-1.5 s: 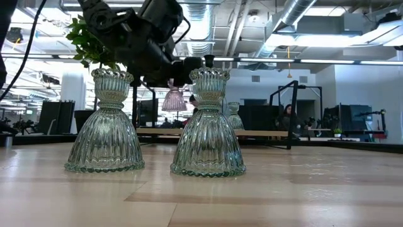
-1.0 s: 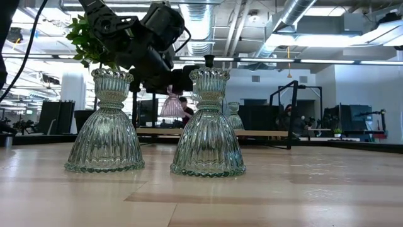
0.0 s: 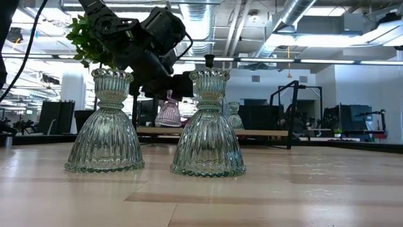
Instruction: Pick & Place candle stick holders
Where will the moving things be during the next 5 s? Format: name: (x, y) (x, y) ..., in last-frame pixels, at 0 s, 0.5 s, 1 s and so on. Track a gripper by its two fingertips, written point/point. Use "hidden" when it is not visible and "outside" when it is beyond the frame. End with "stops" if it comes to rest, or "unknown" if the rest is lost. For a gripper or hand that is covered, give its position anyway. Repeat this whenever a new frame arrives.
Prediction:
black robot gripper: (164, 99)/(178, 99) (162, 98)/(179, 98) (160, 98)/(180, 98) (162, 89)/(181, 87) (161, 70)/(179, 69) (172, 76)/(187, 73) (177, 84)/(191, 79) (174, 93)/(187, 88) (170, 102)/(184, 97) (170, 105)/(184, 99) (175, 100)/(190, 92)

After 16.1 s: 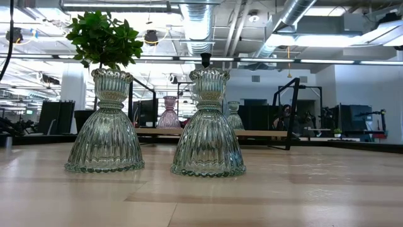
pink glass candlestick holder: hidden hidden (166, 34) (170, 50) (174, 69) (178, 88) (181, 103) (179, 107) (176, 113) (181, 115) (181, 115)
black robot gripper: outside outside (164, 14)/(156, 16) (167, 32)/(161, 34) (172, 55)/(168, 55) (176, 78)/(174, 76) (179, 92)/(177, 90) (177, 96)/(174, 94) (174, 102)/(172, 100) (181, 103)/(178, 102) (183, 98)/(177, 99)

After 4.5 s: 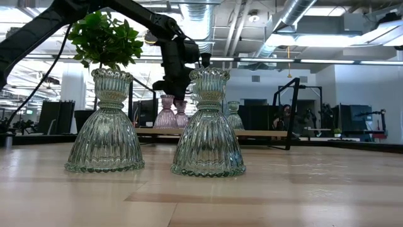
black robot gripper: (181, 103)/(178, 102) (183, 98)/(177, 99) (183, 52)/(178, 54) outside outside outside outside outside outside outside (73, 81)/(87, 69)

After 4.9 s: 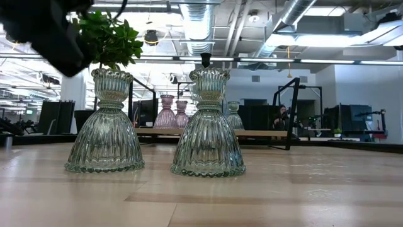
clear glass candlestick holder: (106, 122) (106, 122) (106, 122) (106, 122) (106, 122) (106, 121) (113, 108) (151, 74) (186, 55) (223, 69) (246, 88)
black robot gripper: (71, 75)/(85, 65) (81, 100)/(96, 86) (97, 107)/(108, 108) (101, 90)/(116, 119) (109, 85)/(131, 115) (126, 99)/(143, 119) (142, 93)/(150, 105) (172, 58)/(171, 71) (202, 42)/(190, 50) (235, 60)/(218, 66) (255, 85)/(239, 86)

